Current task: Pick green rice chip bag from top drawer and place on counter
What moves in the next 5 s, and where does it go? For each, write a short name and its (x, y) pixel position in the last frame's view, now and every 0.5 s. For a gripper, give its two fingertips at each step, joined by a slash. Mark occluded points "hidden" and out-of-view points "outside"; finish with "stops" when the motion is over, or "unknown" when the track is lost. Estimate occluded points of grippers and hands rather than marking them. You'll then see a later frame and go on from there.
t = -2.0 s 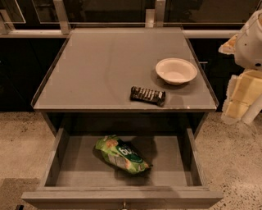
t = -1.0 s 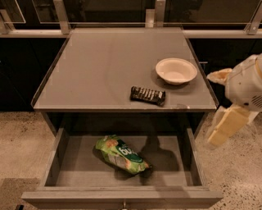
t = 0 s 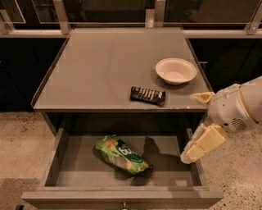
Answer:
robot gripper: (183, 160)/(190, 97) (176, 171)/(186, 111) (169, 181)/(182, 125) (162, 187)/(178, 135) (155, 183)/(176, 138) (144, 178)/(166, 137) (134, 177)/(158, 137) (126, 179)/(151, 139) (122, 180)/(147, 139) (120, 179)/(144, 141) (122, 171)/(138, 147)

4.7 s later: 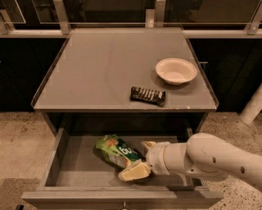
green rice chip bag: (122, 153) (120, 149) (117, 149) (116, 153) (115, 160) (113, 158) (105, 146) (95, 132) (86, 123) (84, 115) (86, 98)
robot gripper: (120, 177)/(141, 143) (122, 168)/(136, 148) (126, 162)/(133, 151) (129, 158)/(133, 152) (131, 159)/(134, 153) (131, 151)/(134, 145) (123, 135)/(126, 129) (111, 116)/(114, 111) (102, 104)/(105, 98) (101, 96)/(104, 90) (101, 79)/(104, 74)

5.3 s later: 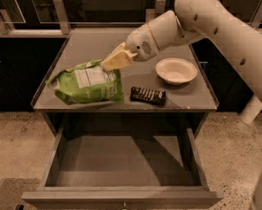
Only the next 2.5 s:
green rice chip bag: (87, 83) (96, 75) (97, 73) (97, 73) (98, 78) (99, 82)
robot gripper: (101, 64)/(104, 60) (105, 56)/(108, 52) (107, 55)/(110, 51) (107, 56)/(110, 50) (108, 61)/(114, 45) (109, 65)/(118, 41)

